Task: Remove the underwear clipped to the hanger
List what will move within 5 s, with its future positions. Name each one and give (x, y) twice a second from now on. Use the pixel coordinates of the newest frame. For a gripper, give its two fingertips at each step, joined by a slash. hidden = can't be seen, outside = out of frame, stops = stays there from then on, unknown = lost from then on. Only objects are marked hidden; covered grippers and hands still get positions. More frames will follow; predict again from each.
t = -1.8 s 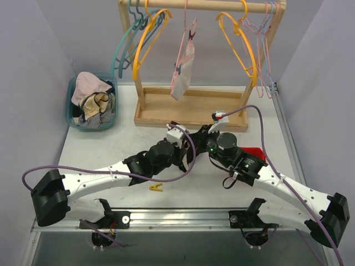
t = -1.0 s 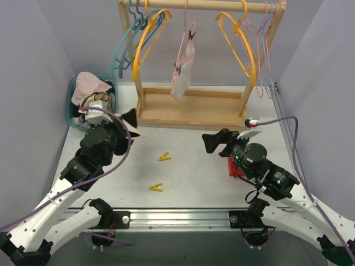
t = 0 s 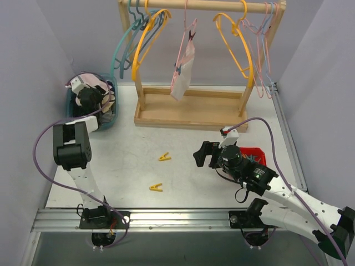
yellow clothespin: (156, 187) (156, 187) (156, 187) (156, 187) hidden hidden hidden hidden (236, 163) hidden hidden
robot's left gripper: (96, 90)/(97, 90) (98, 98)/(107, 87) (92, 93)/(102, 80) (108, 121)/(118, 109) (113, 142)/(124, 134) (112, 151)/(125, 143) (109, 152)/(123, 144) (111, 154)/(125, 146) stops
robot's right gripper: (194, 154)/(214, 152) (196, 155)/(215, 153) (194, 157)/(214, 154) (165, 177)/(180, 165) (147, 195)/(155, 176) (152, 191)/(157, 180) (166, 177)/(170, 173) (228, 137)/(234, 138) (237, 143)/(251, 150) (178, 155)/(197, 148) (160, 167)/(171, 150)

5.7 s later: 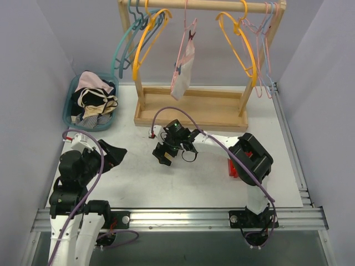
yellow clothespin: (165, 157) (165, 157) (169, 155) (180, 144) hidden hidden hidden (247, 164) stops
dark red clothespin: (191, 35) (191, 35) (191, 35) (191, 35) (191, 35) (191, 35) (191, 35) (191, 35) (191, 35) (188, 35) (182, 36)
robot's left gripper: (112, 156)/(125, 149) (112, 156)/(125, 149) (112, 156)/(125, 149) (112, 156)/(125, 149) (114, 156)/(127, 148) (117, 155)/(129, 148) (120, 154)/(131, 147) (123, 150)/(134, 144) stops
robot's right gripper: (160, 163)/(167, 147) (160, 167)/(166, 152) (165, 163)/(168, 156) (177, 154)/(179, 152) (221, 156)/(224, 158) (248, 152)/(255, 159) (229, 141)/(248, 152) (178, 112)/(202, 110) (165, 83)/(190, 86) (176, 82)/(191, 85) (188, 80)/(190, 80)

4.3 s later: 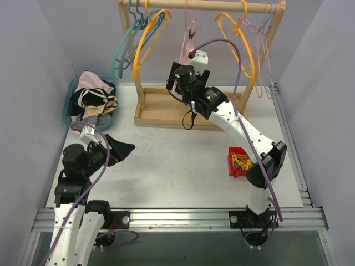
pink wire hanger: (185, 44) (184, 44) (186, 42) (191, 36) (202, 53) (207, 88) (178, 121) (170, 130) stops
white underwear with pink trim: (184, 70) (184, 68) (186, 67) (189, 64) (200, 85) (195, 118) (192, 137) (188, 144) (185, 145) stops
blue clothespin: hidden hidden hidden (199, 58) (208, 83) (216, 115) (185, 144) (176, 151) (174, 151) stops
dark red clothespin: (191, 35) (182, 37) (182, 34) (186, 28) (192, 50) (193, 80) (169, 116) (161, 125) stops
robot's left gripper: (123, 149)/(134, 145) (122, 150)/(133, 145) (122, 151)/(133, 146) (122, 151)/(133, 146) (123, 150)/(134, 145) (126, 145)/(136, 140) (129, 147)/(138, 143) (142, 158)/(150, 153) (158, 159)/(167, 153) (163, 146)/(175, 141) (161, 150)/(171, 146)
robot's right gripper: (172, 80)/(191, 85) (184, 81)/(188, 81) (191, 80)/(193, 80) (199, 65)/(202, 65) (210, 93)/(213, 92) (220, 125)/(222, 124) (191, 150)/(194, 149) (180, 161)/(182, 161) (178, 162)/(180, 161) stops

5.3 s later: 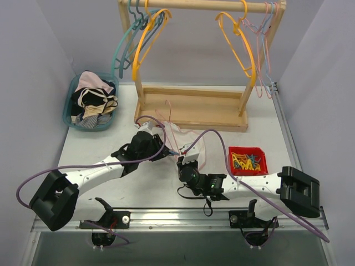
pink wire hanger: (170, 131) (171, 130) (171, 130) (173, 129) (179, 126) (188, 121) (189, 120) (176, 124) (166, 126) (164, 127) (163, 127)
white underwear with pink trim: (185, 145) (185, 145) (185, 145) (186, 145) (187, 146) (189, 143) (195, 142) (192, 143) (187, 144) stops
blue clothespin: (173, 152) (174, 152) (175, 151) (177, 150) (182, 147) (191, 143) hidden hidden (172, 147) stops
dark red clothespin: (160, 125) (162, 125) (163, 125) (166, 124) (173, 122) (184, 116) (189, 117) (175, 122) (162, 125) (159, 125) (158, 126)
robot's left gripper: (166, 152)/(171, 150) (162, 163)/(165, 161) (158, 156)/(169, 149) (165, 147)/(178, 142) (167, 145)/(181, 140) (158, 151)/(172, 145) (155, 153)/(169, 147) (152, 156)/(166, 149) (155, 157)/(168, 149) (158, 149)/(170, 141) (161, 148)/(173, 141)
robot's right gripper: (178, 163)/(180, 162) (180, 161)/(182, 161) (180, 161)/(182, 161) (180, 161)/(183, 160) (183, 160)/(185, 160) (192, 153)/(195, 153) (200, 150)/(202, 150) (181, 154)/(183, 154) (178, 156)/(180, 155) (176, 157)/(178, 156) (176, 158)/(178, 157)

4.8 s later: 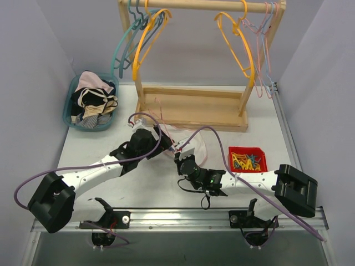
pink wire hanger: (163, 127) (163, 127) (163, 128) (166, 127) (176, 120) (178, 117) (168, 127) (165, 128) stops
blue clothespin: (171, 149) (171, 149) (172, 149) (169, 151) (161, 164) (157, 172) stops
dark red clothespin: (158, 126) (158, 126) (158, 126) (161, 124) (172, 120) (173, 116) (163, 123) (159, 125) (157, 126) (156, 126) (154, 126)
robot's left gripper: (159, 149)/(173, 141) (166, 146)/(173, 142) (170, 147)/(170, 147) (164, 146)/(164, 146) (154, 163)/(161, 159) (146, 140)/(160, 133) (152, 133)/(166, 127) (148, 132)/(163, 126) (146, 133)/(161, 126) (147, 129)/(155, 124) (149, 126)/(153, 123)
robot's right gripper: (176, 158)/(178, 157) (176, 158)/(178, 157) (177, 158)/(179, 157) (180, 157)/(182, 156) (186, 153)/(188, 152) (188, 151)/(191, 150) (180, 157)/(182, 156) (177, 158)/(179, 157) stops

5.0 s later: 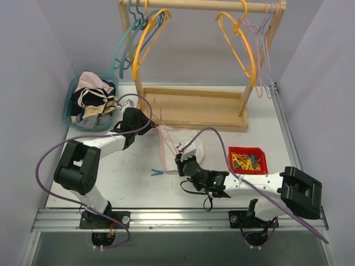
pink wire hanger: (163, 129) (162, 129) (173, 123) (185, 115) (201, 70) (215, 40) (213, 41) (214, 46) stops
dark red clothespin: (154, 126) (151, 129) (148, 132) (150, 142) (155, 160) (157, 164) (156, 164) (165, 159) (197, 149) (234, 150) (243, 159)
robot's left gripper: (149, 126)/(153, 123) (147, 129)/(149, 126) (144, 133)/(146, 131) (147, 141)/(148, 140) (152, 163)/(154, 162) (153, 164)/(155, 163) (152, 162)/(154, 161) (150, 162)/(152, 161) (190, 148)/(191, 147) (231, 146)/(233, 146) (235, 148)/(246, 149)
robot's right gripper: (176, 159)/(178, 158) (177, 159)/(179, 158) (184, 155)/(186, 154) (192, 151)/(194, 150) (201, 117)/(203, 116) (217, 75)/(220, 75) (213, 84)/(217, 83) (193, 130)/(214, 124) (221, 139)/(243, 145) (246, 141)/(265, 156) (252, 142)/(270, 158)

